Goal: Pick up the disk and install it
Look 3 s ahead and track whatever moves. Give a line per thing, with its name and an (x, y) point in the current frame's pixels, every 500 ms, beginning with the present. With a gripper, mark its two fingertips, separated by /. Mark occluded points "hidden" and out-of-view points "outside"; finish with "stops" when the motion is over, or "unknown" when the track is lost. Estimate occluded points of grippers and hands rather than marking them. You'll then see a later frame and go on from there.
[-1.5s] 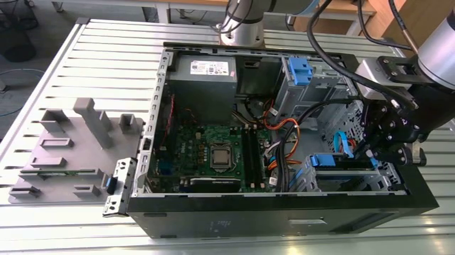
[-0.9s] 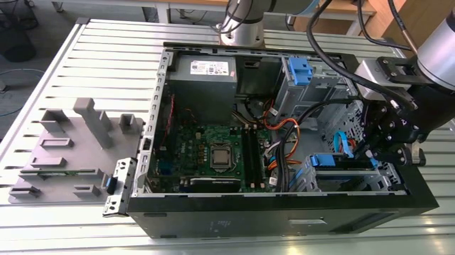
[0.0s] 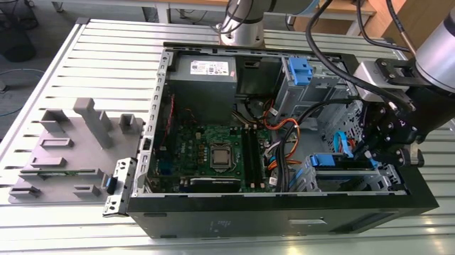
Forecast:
gripper: (362, 154)/(363, 157) (361, 154)/(363, 158) (361, 154)/(362, 158) (361, 152)/(364, 159) (364, 149)/(367, 156) (369, 144)/(372, 151) (373, 139)/(377, 146)

